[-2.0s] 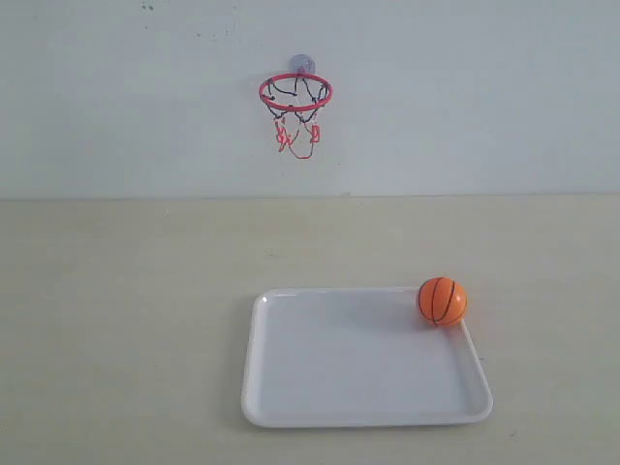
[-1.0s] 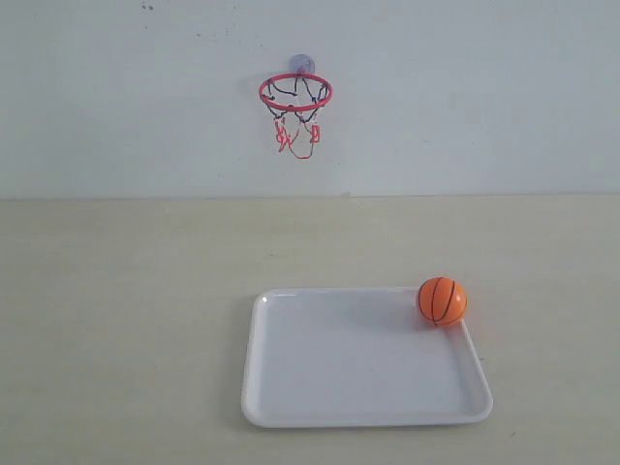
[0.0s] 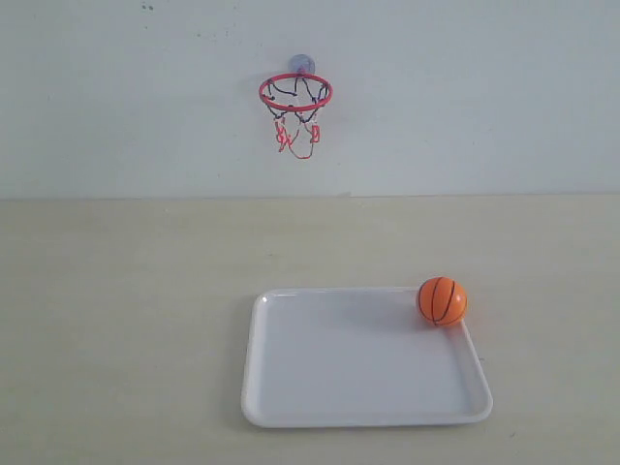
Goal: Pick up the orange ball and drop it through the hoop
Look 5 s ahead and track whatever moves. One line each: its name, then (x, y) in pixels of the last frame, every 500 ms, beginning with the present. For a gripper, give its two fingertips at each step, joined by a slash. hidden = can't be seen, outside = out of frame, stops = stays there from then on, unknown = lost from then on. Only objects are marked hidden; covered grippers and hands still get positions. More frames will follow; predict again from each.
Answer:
orange toy basketball: (442, 301) (442, 301) (442, 301) (442, 301) (442, 301) (442, 301) (440, 302) (438, 304) (439, 305) (436, 244) (398, 159)
robot's right gripper: outside outside outside outside (461, 198)/(463, 198) (413, 246)/(459, 231) (412, 289)/(460, 281) (412, 307)/(461, 300) (416, 307)/(458, 301) (411, 233)/(454, 227) (391, 162)/(432, 153)

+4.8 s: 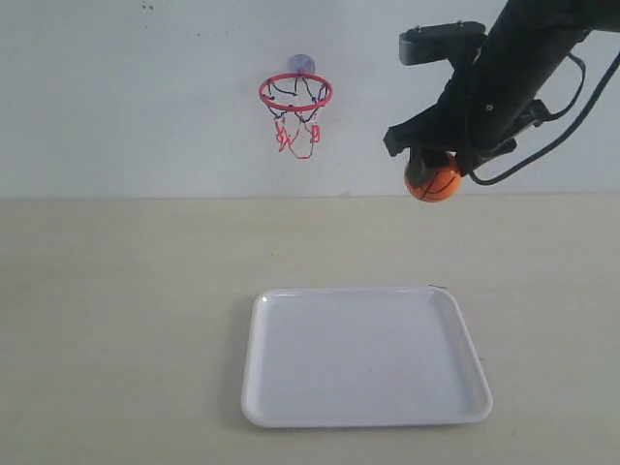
orange toy basketball: (432, 175) (348, 135) (353, 59) (311, 41) (302, 57) (309, 56) (285, 130) (211, 186) (122, 219) (68, 236) hidden
robot's right gripper: (411, 181)/(454, 171) (332, 134)/(369, 137) (343, 56)/(370, 67) (298, 41)/(323, 49) (291, 56)/(318, 64) (298, 50)/(325, 64) (296, 43)/(335, 67) (317, 53)/(321, 55) (358, 83)/(358, 83) (425, 165)/(425, 165) (435, 238)/(435, 238)

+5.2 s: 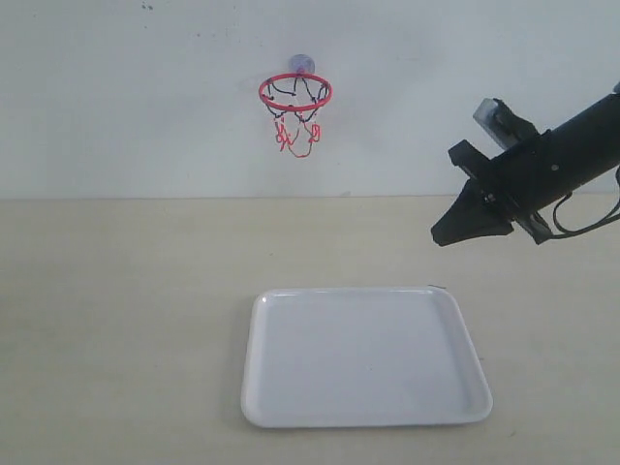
robot's right gripper: (435, 238)/(435, 238) (400, 229)/(400, 229) (296, 60)/(296, 60) outside outside outside outside outside stops

